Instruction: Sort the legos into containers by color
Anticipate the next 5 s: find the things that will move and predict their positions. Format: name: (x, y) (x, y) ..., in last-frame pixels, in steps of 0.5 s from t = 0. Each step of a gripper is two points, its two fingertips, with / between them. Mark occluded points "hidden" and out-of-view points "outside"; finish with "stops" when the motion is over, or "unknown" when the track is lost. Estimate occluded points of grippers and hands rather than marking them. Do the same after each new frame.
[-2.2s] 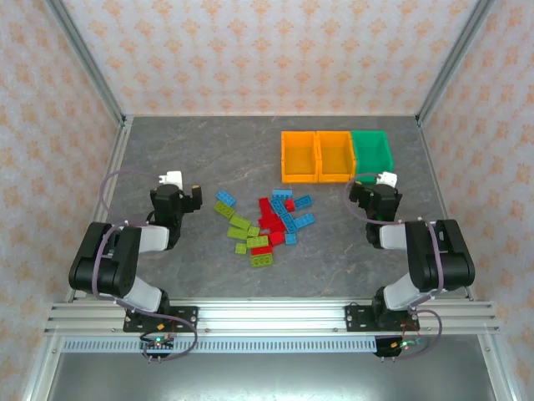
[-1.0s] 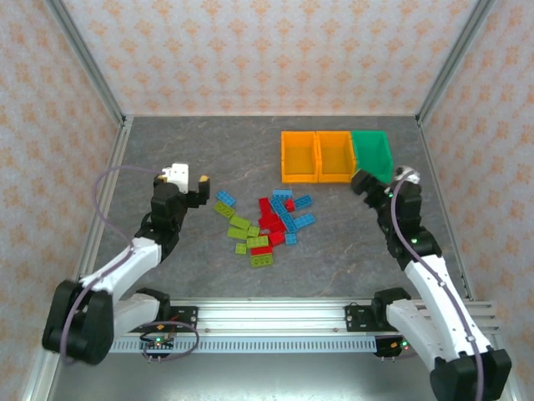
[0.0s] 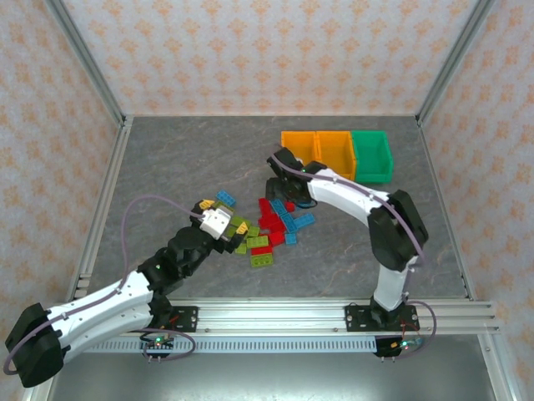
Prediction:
blue lego brick: hidden hidden (277, 194) (277, 194) hidden hidden hidden (298, 170) stops
robot's left gripper: (215, 203)/(243, 222) (215, 205)/(243, 223) (219, 206)/(245, 226) (219, 207)/(245, 227) (219, 207)/(246, 227) (219, 207)/(246, 227) (207, 202)/(238, 215) (189, 201)/(222, 205) (189, 198)/(216, 189) (211, 223)/(233, 212) (217, 218)/(236, 210)
robot's right gripper: (274, 193)/(298, 195) (272, 192)/(292, 194) (279, 189)/(293, 191) (265, 181)/(289, 183) (271, 189)/(292, 190) (278, 183)/(295, 185) (295, 135)/(311, 141) (296, 145)/(320, 152) (273, 209)/(299, 207) (276, 215)/(303, 213) (276, 216)/(304, 213)

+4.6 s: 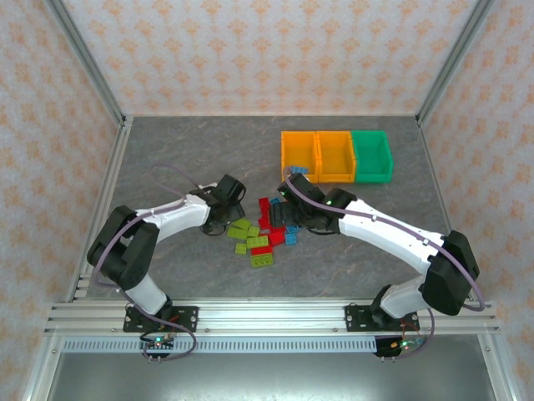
green lego brick: hidden hidden hidden (265, 175) (334, 151) (332, 152) stops
robot's left gripper: (212, 223)/(234, 212) (219, 218)/(234, 211) (220, 214)/(229, 211) (259, 189)/(268, 188) (325, 160)/(333, 161) (326, 158)/(340, 161) (309, 145)/(325, 148) (197, 171)/(218, 175) (153, 197)/(188, 202) (162, 202)/(199, 212) (164, 203)/(200, 214)
robot's right gripper: (276, 216)/(304, 213) (276, 215)/(304, 213) (275, 214)/(303, 213) (301, 193)/(331, 200) (335, 190)/(363, 204) (342, 195)/(370, 210) (341, 195)/(369, 209) (266, 199)/(293, 197) (239, 193)/(257, 187) (256, 212)/(273, 209) (251, 208)/(267, 205)

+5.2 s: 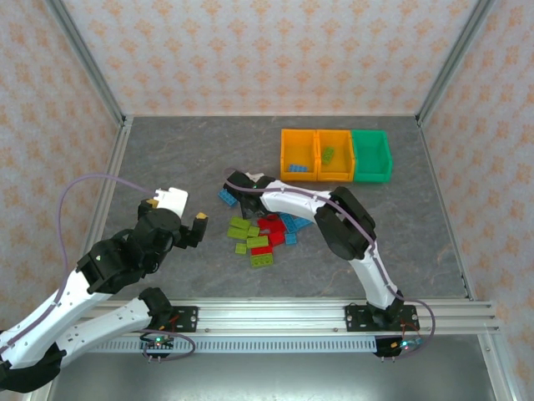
blue lego brick: (305, 221) (305, 221) (305, 221) (305, 221) (305, 221) (305, 222) (308, 225) (308, 216) (300, 170) (296, 146) (297, 148)
robot's left gripper: (164, 203)/(200, 214) (173, 206)/(207, 221) (201, 216)/(226, 241) (195, 212)/(223, 235) (189, 209)/(219, 229) (210, 217)/(235, 241) (210, 217)/(234, 241) (209, 217)/(234, 240) (206, 216)/(232, 239) (198, 211)/(226, 231) (182, 207)/(215, 209)
robot's right gripper: (253, 209)/(273, 205) (258, 209)/(264, 208) (300, 172)/(306, 173) (367, 144)/(374, 149) (355, 152)/(367, 160) (300, 213)/(319, 216) (298, 216)/(316, 225) (315, 219)/(322, 223) (302, 144)/(310, 145) (294, 144)/(307, 146) (304, 152)/(322, 157)

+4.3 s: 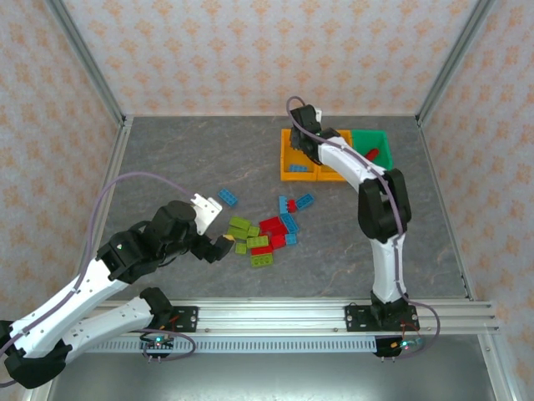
blue lego brick: (296, 145) (297, 147) (297, 149) (298, 151) hidden hidden hidden (299, 155) stops
blue lego brick: (228, 197) (228, 198) (229, 198) (229, 199) hidden hidden hidden (293, 150) stops
robot's left gripper: (203, 214)/(230, 236) (189, 208)/(221, 222) (193, 208)/(217, 199) (220, 200)/(235, 193) (223, 203)/(231, 200) (281, 151)/(289, 150) (292, 151)/(308, 152) (269, 152)/(285, 155) (218, 193)/(241, 218) (220, 204)/(241, 233) (213, 199)/(237, 227)
robot's right gripper: (299, 137)/(307, 139) (299, 142)/(314, 145) (302, 189)/(323, 194) (303, 203)/(325, 207) (304, 201)/(326, 206) (310, 196)/(333, 203) (319, 198)/(342, 206) (310, 204)/(335, 213) (298, 195)/(319, 205) (306, 201)/(315, 207) (320, 185)/(327, 189)

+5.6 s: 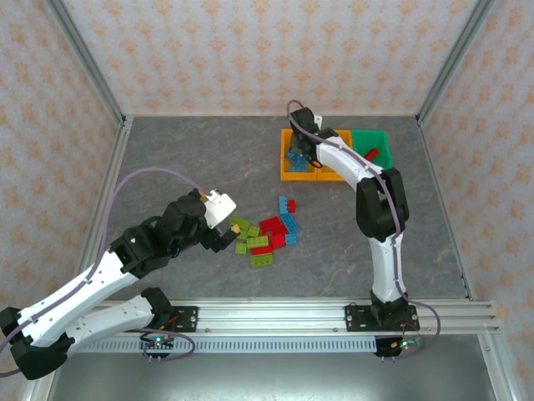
small red lego brick: (291, 206) (291, 206) (291, 206) hidden (300, 202) hidden hidden (375, 163) hidden (372, 170) (372, 170)
blue lego brick: (283, 205) (283, 205) (283, 205) (269, 205) stops
robot's left gripper: (211, 197)/(235, 224) (211, 198)/(235, 225) (212, 198)/(236, 225) (212, 198)/(236, 225) (212, 198)/(235, 225) (211, 198)/(235, 225) (211, 198)/(235, 224) (208, 196)/(233, 222) (207, 194)/(234, 218) (206, 218)/(233, 215) (223, 248)/(240, 241)
robot's right gripper: (298, 144)/(312, 147) (299, 174)/(315, 177) (288, 204)/(301, 208) (291, 207)/(301, 210) (296, 195)/(312, 200) (301, 199)/(309, 201) (336, 174)/(343, 178) (370, 134)/(384, 146) (334, 164)/(353, 175) (291, 213)/(312, 214) (291, 211)/(312, 212)

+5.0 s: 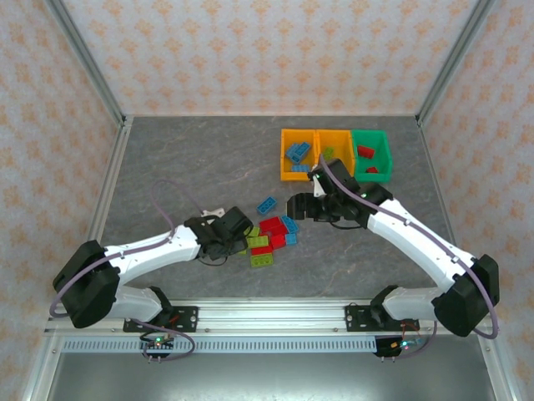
small green lego brick: (241, 248) hidden hidden hidden hidden hidden (336, 163) stops
robot's left gripper: (223, 248)/(239, 241) (231, 250)/(248, 246) (230, 252)/(245, 250) (232, 251)/(240, 250) (265, 205)/(273, 205) (327, 152)/(338, 154) (311, 152)/(324, 154) (232, 176)/(248, 182) (202, 228)/(221, 260) (198, 233)/(215, 266) (236, 218)/(247, 254)
robot's right gripper: (291, 211)/(312, 212) (291, 210)/(312, 212) (289, 209)/(310, 210) (287, 211)/(308, 213) (311, 192)/(332, 196) (343, 192)/(364, 201) (347, 194)/(369, 203) (290, 219)/(311, 224) (250, 259)/(280, 261) (252, 259)/(270, 259) (275, 224)/(294, 227)

